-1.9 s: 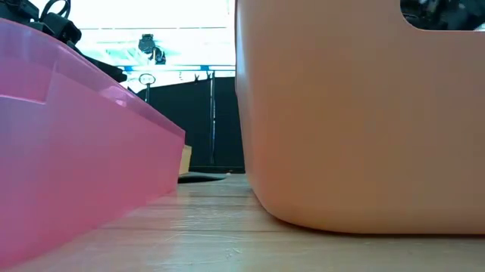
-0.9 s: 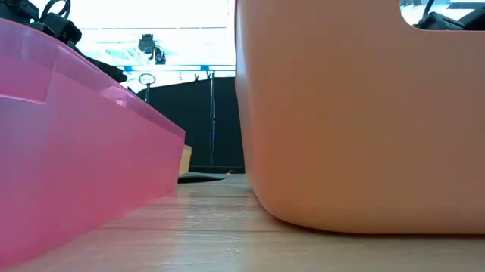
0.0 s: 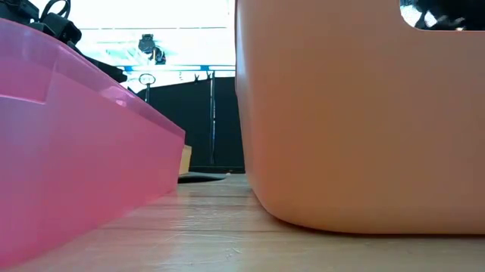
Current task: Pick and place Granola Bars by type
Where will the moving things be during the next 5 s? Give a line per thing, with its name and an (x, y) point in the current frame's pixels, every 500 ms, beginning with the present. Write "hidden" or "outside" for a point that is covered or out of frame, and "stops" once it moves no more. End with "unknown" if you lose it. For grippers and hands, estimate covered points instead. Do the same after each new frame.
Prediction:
orange plastic bin: (371, 110) (371, 110) (371, 110) (371, 110) (371, 110) (371, 110) (371, 110) (370, 89) (369, 91) (369, 100) (370, 105)

